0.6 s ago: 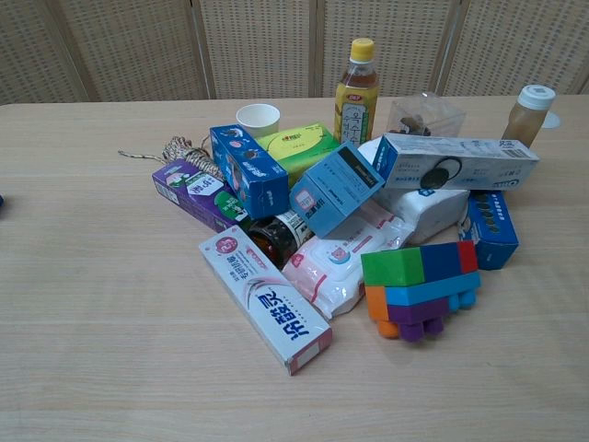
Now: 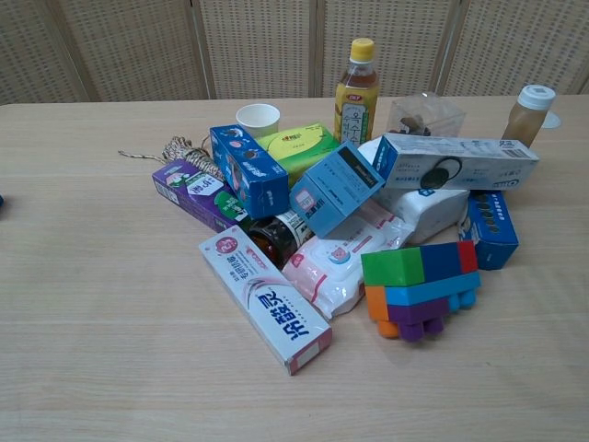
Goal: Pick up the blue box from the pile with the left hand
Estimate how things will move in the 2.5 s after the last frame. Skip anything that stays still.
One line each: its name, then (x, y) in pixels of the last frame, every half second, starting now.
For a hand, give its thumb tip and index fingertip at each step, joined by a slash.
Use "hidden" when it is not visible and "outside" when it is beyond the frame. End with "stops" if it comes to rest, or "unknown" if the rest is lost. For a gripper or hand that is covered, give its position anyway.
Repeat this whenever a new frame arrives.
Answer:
dark blue cookie box: (248, 170) (248, 170) (248, 170) (248, 170) (228, 166) (165, 121)
purple drink carton: (202, 196) (202, 196) (202, 196) (202, 196) (192, 204) (184, 209)
bundle of rope: (195, 162) (195, 162) (195, 162) (195, 162) (175, 168) (164, 171)
left robot hand: outside (75, 192)/(138, 91) (165, 192)/(223, 104) (228, 203)/(282, 124) (244, 194)/(275, 136) (206, 150)/(221, 88)

